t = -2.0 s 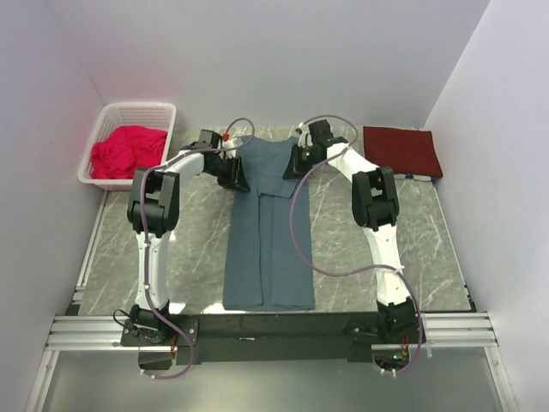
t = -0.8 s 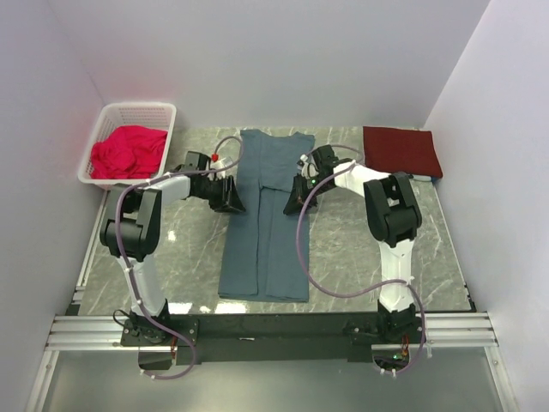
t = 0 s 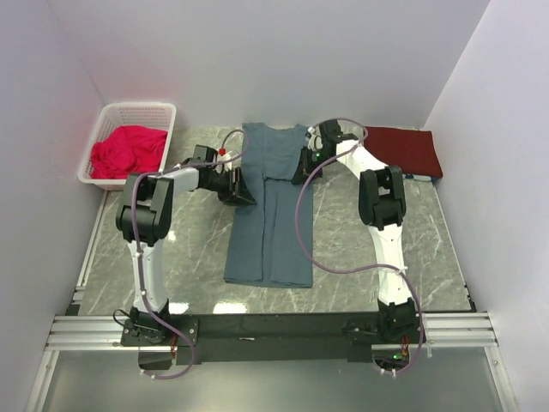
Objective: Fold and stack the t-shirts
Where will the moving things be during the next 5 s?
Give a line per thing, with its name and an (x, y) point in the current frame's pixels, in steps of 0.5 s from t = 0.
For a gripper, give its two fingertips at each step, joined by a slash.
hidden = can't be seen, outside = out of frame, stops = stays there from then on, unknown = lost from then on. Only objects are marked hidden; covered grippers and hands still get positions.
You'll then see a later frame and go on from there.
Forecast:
blue-grey t-shirt: (272, 207) (272, 207) (272, 207) (272, 207) (272, 207) (272, 207) (273, 208) (275, 197) (276, 185) (276, 179) (276, 179)
robot's left gripper: (247, 204)/(254, 201) (219, 198)/(228, 218) (223, 258)/(220, 284) (228, 262)/(223, 285) (233, 270)/(229, 282) (235, 272)/(232, 281) (234, 280)/(234, 280) (238, 244)/(238, 244) (244, 196)/(244, 196) (245, 178)/(245, 178) (230, 175)/(232, 188)
robot's right gripper: (292, 183)/(293, 183) (301, 204)/(311, 193) (306, 291)/(305, 276) (299, 289)/(298, 277) (299, 289)/(298, 279) (295, 283)/(295, 283) (301, 286)/(301, 286) (306, 250)/(306, 250) (303, 201)/(303, 201) (302, 183)/(303, 181) (310, 176)/(313, 166)

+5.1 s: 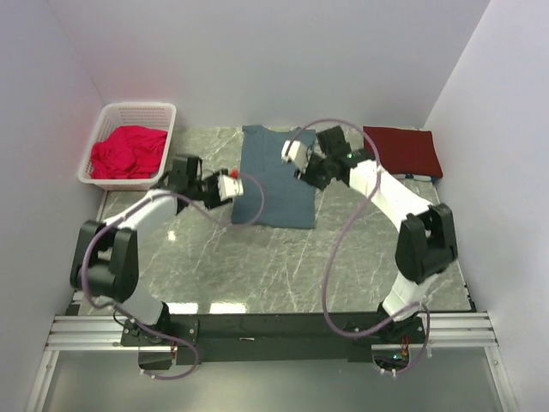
blue-grey t-shirt: (276, 179) (276, 179) (276, 179) (277, 188) (287, 224) (286, 219) (284, 227) (280, 254) stops
robot's left gripper: (230, 186)/(232, 200) (237, 213)/(237, 229) (239, 223)/(239, 223) (237, 230)/(237, 230) (235, 243)/(235, 243) (251, 190)/(251, 190) (247, 219)/(247, 219) (237, 218)/(241, 228) (269, 218)/(271, 233) (281, 229)/(281, 237) (283, 236)/(283, 236)
robot's right gripper: (308, 185)/(311, 177) (301, 226)/(303, 216) (303, 222)/(303, 222) (309, 225)/(309, 225) (321, 249)/(321, 249) (321, 204)/(321, 204) (314, 218)/(314, 218) (307, 216)/(311, 210) (292, 214)/(293, 214) (283, 222)/(283, 222) (278, 232)/(278, 232)

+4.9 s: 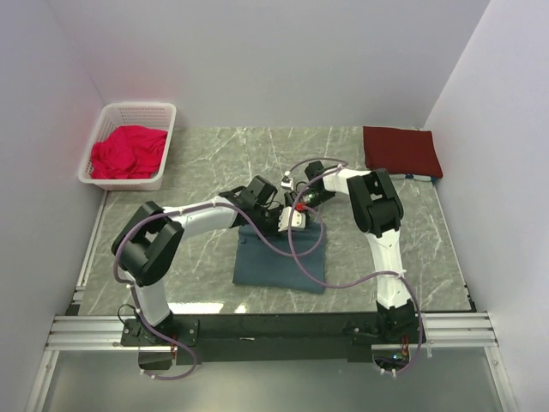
robot's left gripper: (283, 236)/(283, 236) (285, 223)/(285, 223) (282, 214)/(282, 214) (279, 211)/(279, 223) (257, 196)/(261, 212) (238, 203)/(245, 213) (242, 210)/(247, 216) (247, 211)/(248, 212) (246, 208)/(250, 212) (250, 213)/(251, 214) (247, 215)/(251, 218)
robot's right gripper: (279, 231)/(279, 231) (277, 233)/(277, 233) (277, 233)/(277, 234) (280, 228)/(285, 229) (306, 209)/(316, 206) (314, 224)/(324, 219) (315, 230)/(324, 226) (317, 228)/(317, 228) stops

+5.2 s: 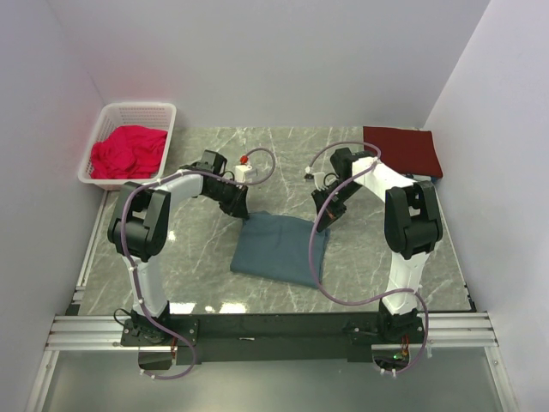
blue-grey t-shirt: (280, 250) (282, 244) (291, 233) (297, 222) stops
robot's left gripper: (248, 217)/(249, 218) (252, 201)/(252, 201) (259, 197)/(259, 197) (242, 187)/(249, 190) (277, 183)/(278, 184) (274, 196)/(274, 196) (271, 182)/(271, 182) (273, 215)/(273, 215) (270, 222)/(270, 222) (279, 241)/(279, 241) (263, 241)/(263, 241)
robot's right gripper: (319, 231)/(319, 231) (327, 232)/(327, 232) (336, 225)/(336, 225) (333, 199)/(341, 197) (314, 191)/(314, 191) (306, 202)/(306, 202) (306, 189)/(306, 189) (296, 223)/(296, 223) (301, 225)/(301, 225) (299, 244)/(299, 244) (315, 246)/(315, 246)

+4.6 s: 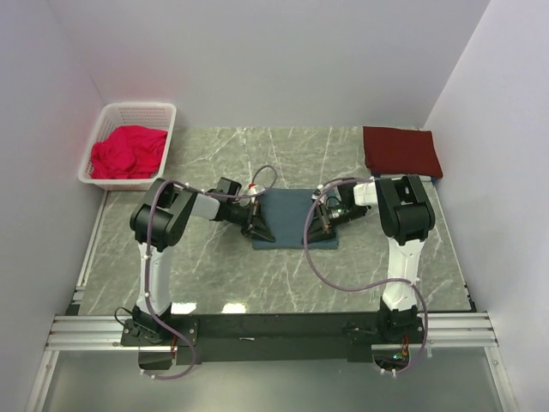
robot's left gripper: (273, 240)/(273, 240) (259, 242)/(259, 242) (289, 206)/(295, 219) (328, 240)/(327, 253) (329, 249)/(329, 249) (330, 229)/(330, 229) (333, 231)/(332, 242) (329, 241)/(328, 249) (327, 237)/(326, 246) (329, 231)/(328, 241) (328, 233)/(327, 239)
robot's right gripper: (303, 242)/(303, 242) (321, 242)/(321, 242) (353, 217)/(359, 218) (363, 220)/(367, 224) (359, 221)/(363, 227) (346, 213)/(353, 229) (341, 209)/(348, 226) stops

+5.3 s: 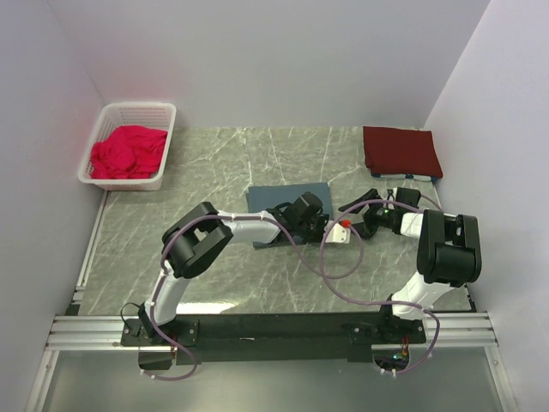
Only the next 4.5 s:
blue-grey t-shirt: (290, 215) (288, 213) (288, 213) (287, 211) (295, 201) (328, 173) (367, 149) (366, 131) (366, 124) (372, 124)
robot's left gripper: (327, 235)/(327, 235) (327, 226)/(327, 226) (328, 224)/(328, 224) (328, 224)/(328, 224) (316, 216)/(317, 228) (257, 221)/(269, 245) (239, 226)/(254, 248) stops
robot's right gripper: (339, 209)/(346, 226) (328, 208)/(334, 224) (314, 200)/(318, 214) (308, 198)/(311, 208) (314, 192)/(314, 192) (346, 157)/(347, 157) (379, 128)/(380, 128) (377, 109)/(377, 109) (376, 105)/(377, 105) (394, 105)/(394, 105)

